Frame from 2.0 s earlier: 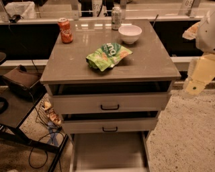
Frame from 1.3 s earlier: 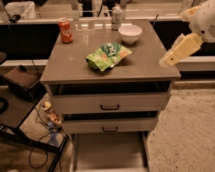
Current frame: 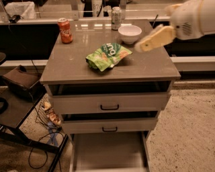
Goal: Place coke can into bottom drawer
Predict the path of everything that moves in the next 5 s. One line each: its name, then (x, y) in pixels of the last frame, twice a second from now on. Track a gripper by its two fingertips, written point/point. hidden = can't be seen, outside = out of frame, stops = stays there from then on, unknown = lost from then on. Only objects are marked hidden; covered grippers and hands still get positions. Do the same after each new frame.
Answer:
robot gripper: (136, 49)/(136, 45) (107, 37)/(109, 33) (89, 23)/(92, 19) (77, 23)/(80, 19) (64, 22)/(67, 18) (57, 25)/(60, 21) (58, 29)/(61, 24) (56, 30)/(60, 25) (49, 28)/(55, 22) (52, 26)/(56, 21) (53, 25)/(56, 21)

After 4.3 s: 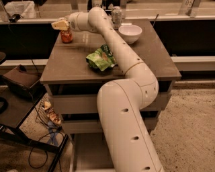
red coke can: (65, 31) (64, 31) (64, 31) (70, 19) (83, 2) (86, 2) (89, 1) (91, 31) (93, 61) (96, 86) (101, 99)
robot gripper: (52, 26)/(56, 21) (53, 25)/(56, 21) (53, 25)/(56, 21) (54, 18)/(58, 14) outside outside outside outside outside (84, 75)/(90, 67) (91, 91)/(97, 80)

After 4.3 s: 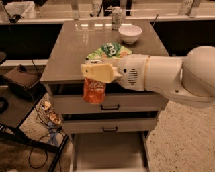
red coke can: (94, 82) (100, 94) (105, 107) (111, 119) (118, 129) (116, 132) (115, 142) (115, 149) (111, 153) (108, 153) (106, 152)
robot gripper: (81, 70)/(87, 62) (88, 85)/(95, 76) (95, 101)/(102, 89) (103, 115)/(110, 102) (111, 127)/(117, 114) (109, 131)/(115, 118) (109, 141)/(114, 129) (109, 150)/(114, 137) (106, 155)/(110, 143) (103, 155)/(107, 143) (101, 155)/(104, 143)

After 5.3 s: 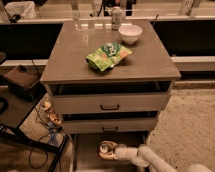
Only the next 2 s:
red coke can: (104, 151) (101, 153) (100, 154) stops
robot gripper: (99, 154)/(101, 142) (97, 157)/(98, 145) (96, 158)/(97, 146) stops

